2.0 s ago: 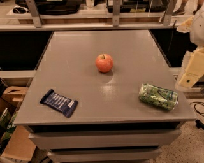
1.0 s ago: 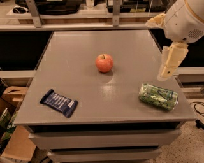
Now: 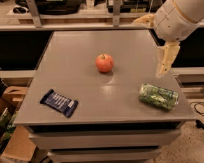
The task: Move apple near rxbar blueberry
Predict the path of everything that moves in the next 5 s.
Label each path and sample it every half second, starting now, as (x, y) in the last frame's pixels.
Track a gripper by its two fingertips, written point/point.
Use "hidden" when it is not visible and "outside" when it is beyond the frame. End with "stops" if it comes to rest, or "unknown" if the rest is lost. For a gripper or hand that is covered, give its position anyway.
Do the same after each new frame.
robot gripper: (132, 24)/(157, 77) (120, 24)/(152, 72) (109, 24)/(146, 69) (101, 26)/(140, 67) (96, 32)/(135, 69) (91, 38)/(130, 71) (89, 41)/(126, 71) (88, 43)/(123, 72) (89, 46)/(122, 74) (94, 55)/(115, 71) (95, 57)/(112, 70)

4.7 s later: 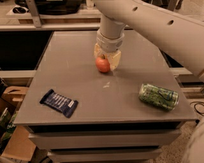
red apple: (104, 63) (104, 64) (105, 63) (103, 68) (96, 78) (86, 88) (79, 94) (78, 96) (79, 97) (82, 95) (84, 94)
robot gripper: (96, 57)/(113, 70) (95, 57)/(113, 70) (95, 57)/(114, 69) (91, 62)/(114, 74) (83, 71)/(110, 84) (72, 82)/(100, 93) (65, 88)/(92, 100) (64, 90)/(91, 102) (66, 90)/(92, 103) (69, 89)/(95, 102) (72, 88)/(97, 101)

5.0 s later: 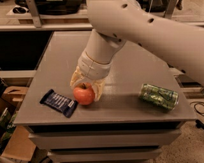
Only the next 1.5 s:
robot gripper: (72, 88)/(97, 101) (72, 88)/(97, 101) (72, 88)/(97, 101) (61, 79)/(106, 104)

